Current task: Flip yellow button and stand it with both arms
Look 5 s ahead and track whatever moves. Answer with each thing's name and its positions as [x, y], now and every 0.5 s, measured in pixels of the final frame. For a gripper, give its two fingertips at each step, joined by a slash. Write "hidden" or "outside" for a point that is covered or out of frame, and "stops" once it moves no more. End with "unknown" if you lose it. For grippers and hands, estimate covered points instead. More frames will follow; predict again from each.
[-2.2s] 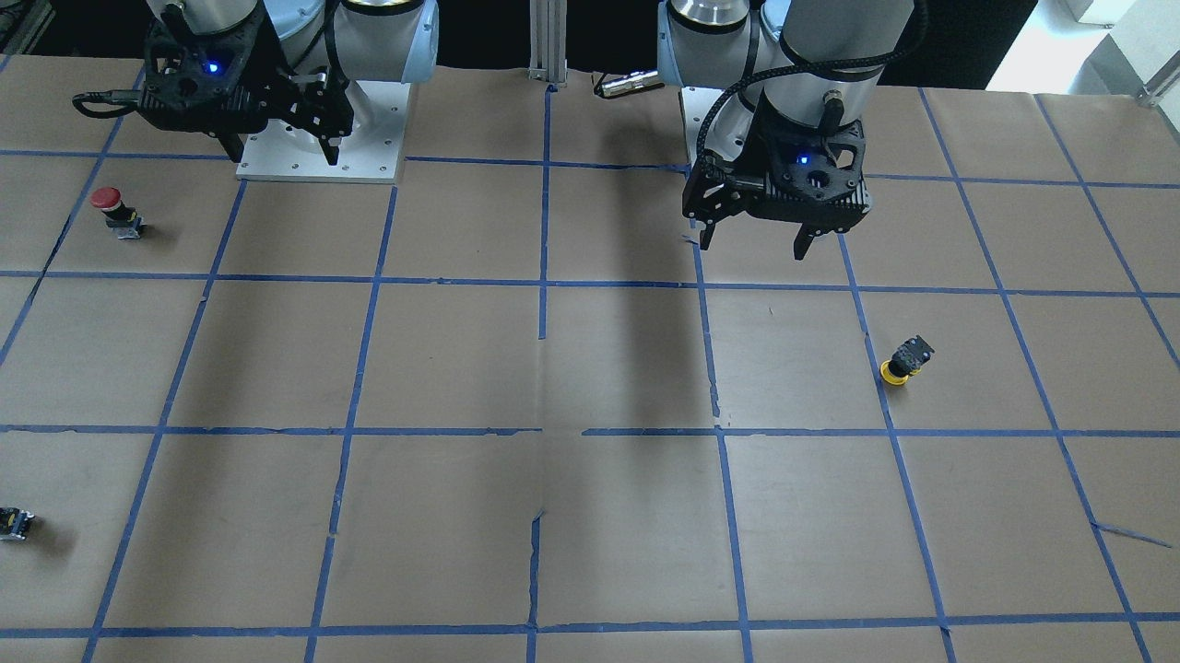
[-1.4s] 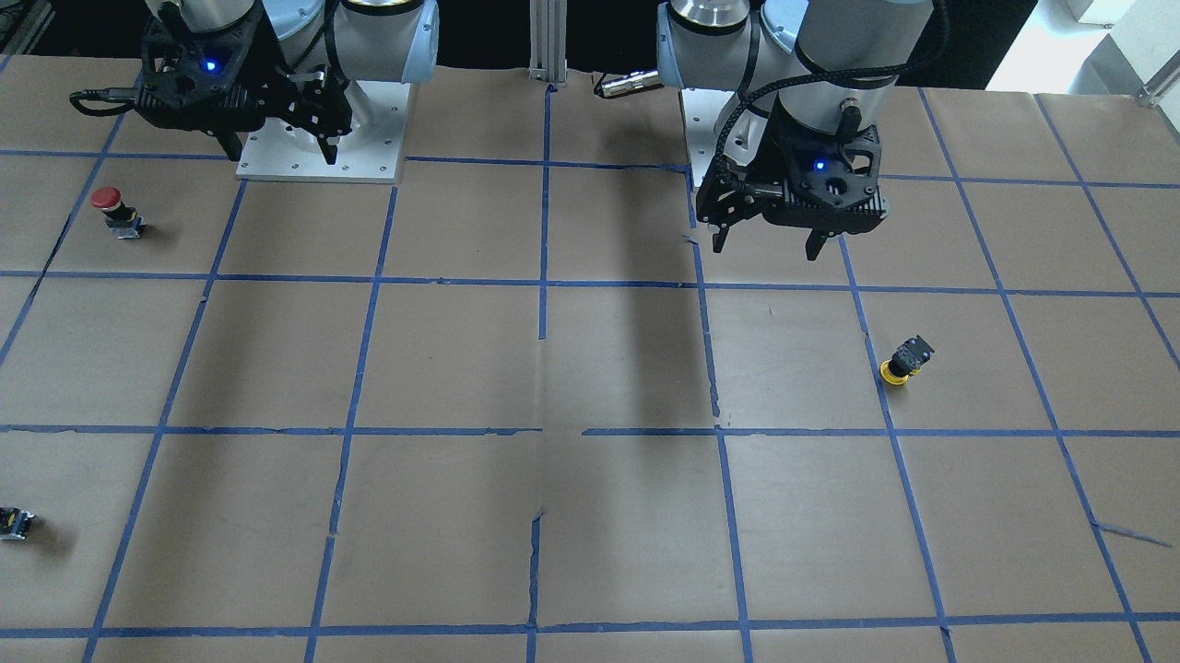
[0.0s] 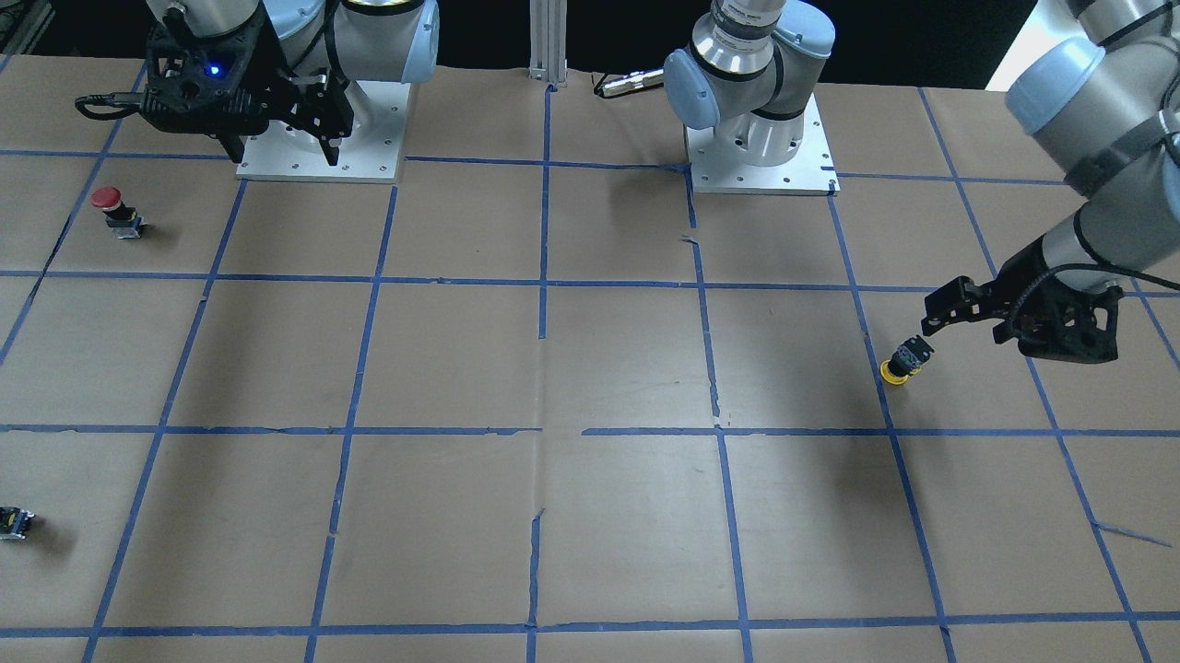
yellow push button: [905, 361] [905, 361] [905, 361] [895, 355] [876, 344] [850, 332] [713, 306] [592, 268] [497, 213] [467, 183] [464, 180]
robot's left gripper: [989, 334]/[924, 327] [956, 360]/[897, 356] [945, 357]/[889, 355] [928, 356]/[894, 355] [923, 349]/[902, 349] [870, 329]/[851, 325] [725, 313]/[711, 303] [609, 281]/[601, 267] [520, 219]/[515, 201] [490, 192]/[485, 173] [486, 191]/[482, 171]
robot's right gripper: [328, 158]/[242, 156] [323, 165]/[237, 162] [321, 167]/[234, 163] [310, 170]/[223, 165] [301, 172]/[215, 165] [308, 176]/[228, 165] [380, 189]/[332, 165] [405, 201]/[381, 165] [437, 208]/[421, 166] [415, 210]/[411, 165] [416, 205]/[418, 155]

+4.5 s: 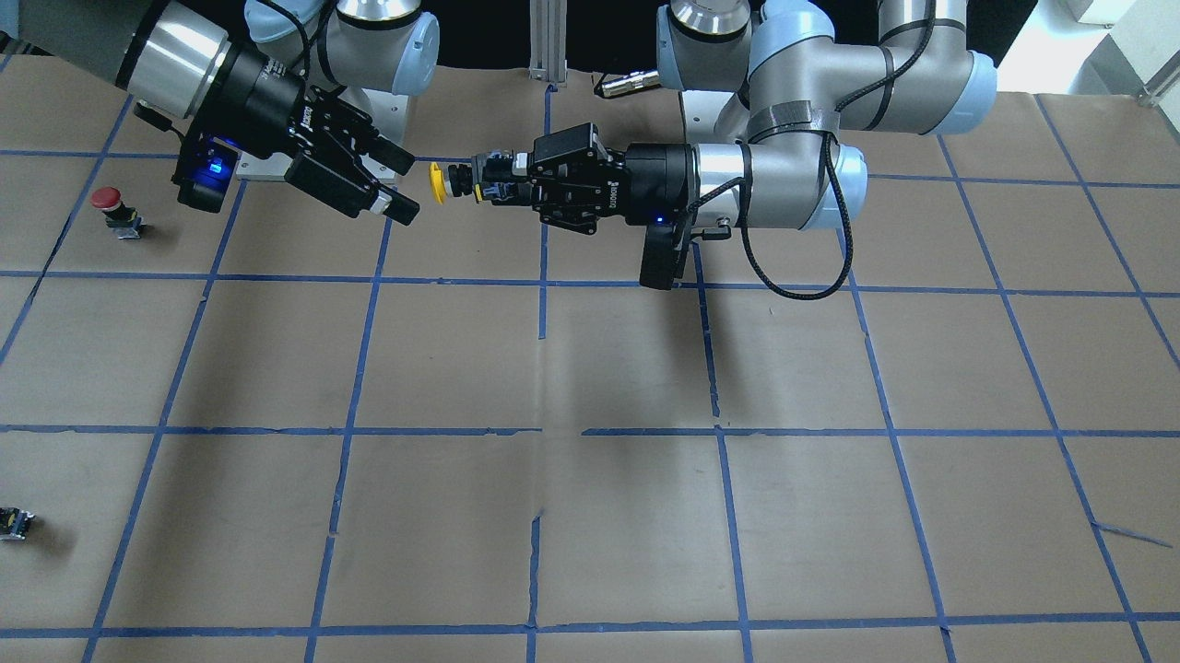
yellow push button: [465, 180] [464, 180] [463, 178] [464, 175] [465, 171] [466, 168] [466, 168] [457, 172] [432, 182] [407, 193] [292, 238]
robot's left gripper: [489, 192]/[484, 172] [486, 191]/[482, 171] [485, 190]/[481, 170] [486, 186]/[483, 166] [488, 182]/[484, 163] [487, 179]/[484, 159] [488, 177]/[484, 157] [487, 174]/[484, 154] [501, 192]/[493, 140] [515, 204]/[497, 153] [541, 249]/[501, 210]
robot's right gripper: [413, 210]/[410, 165] [416, 205]/[419, 155] [424, 201]/[429, 149] [426, 200]/[431, 149] [434, 197]/[437, 147] [441, 197]/[442, 146] [446, 193]/[446, 151] [452, 185]/[452, 161] [445, 187]/[446, 163] [388, 208]/[383, 189] [255, 240]/[231, 231]

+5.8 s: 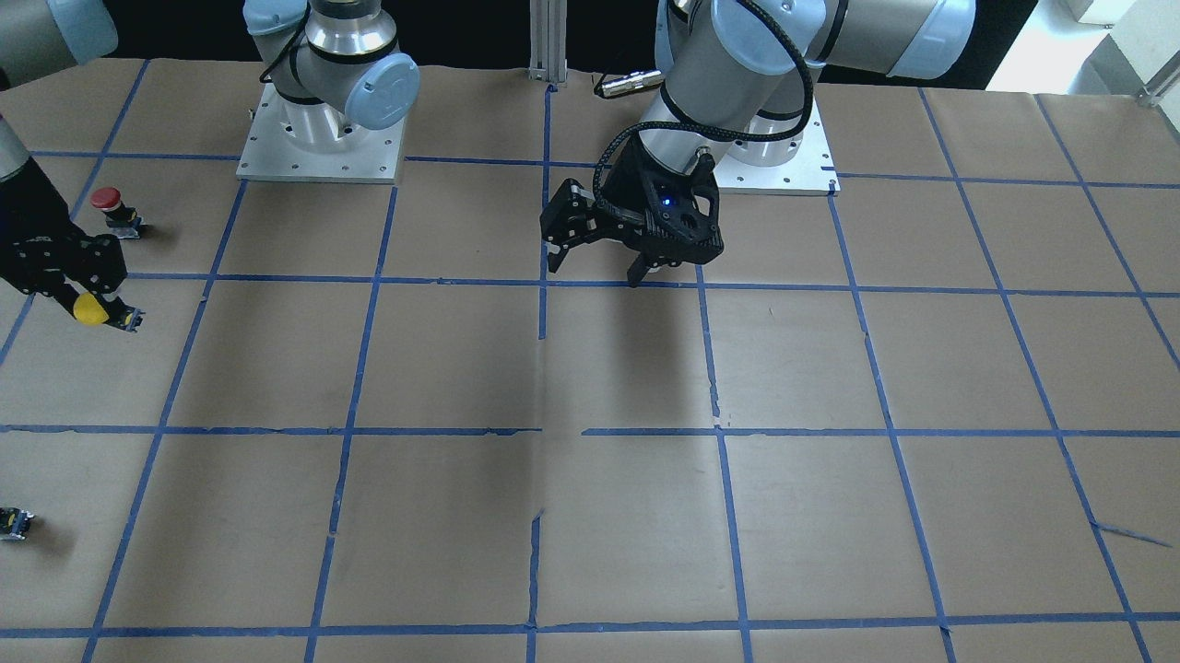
yellow push button: [105, 313] [82, 335] [58, 357] [57, 358] [62, 354] stops
robot's left gripper: [626, 282]/[554, 268] [745, 240]/[663, 237] [799, 210]/[717, 215] [809, 219]/[725, 224] stops
robot's right gripper: [118, 313]/[87, 314] [56, 351]/[25, 353] [58, 358]/[28, 361] [68, 357]/[37, 361] [70, 356]/[39, 360] [73, 353]/[36, 357] [72, 345]/[11, 350] [54, 325]/outside [91, 263]/[16, 265] [189, 190]/[104, 187] [278, 163]/[186, 156]

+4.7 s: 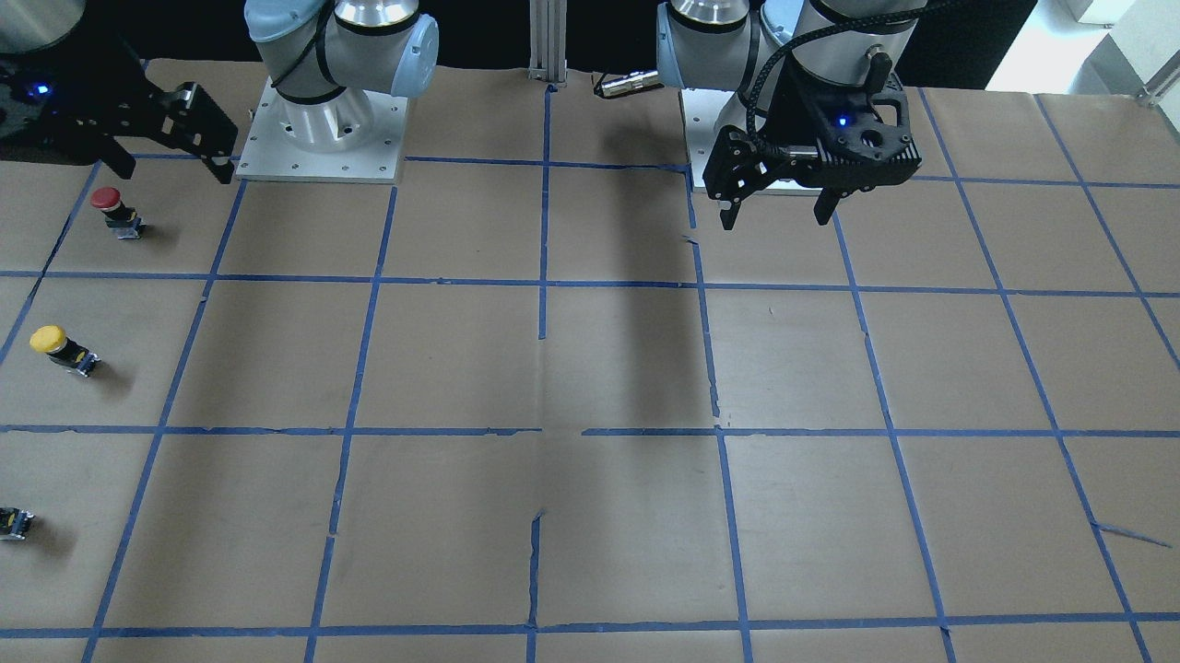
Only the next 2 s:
robot's right gripper: [223, 175]/[133, 171] [297, 163]/[207, 154] [323, 168]/[239, 159] stops

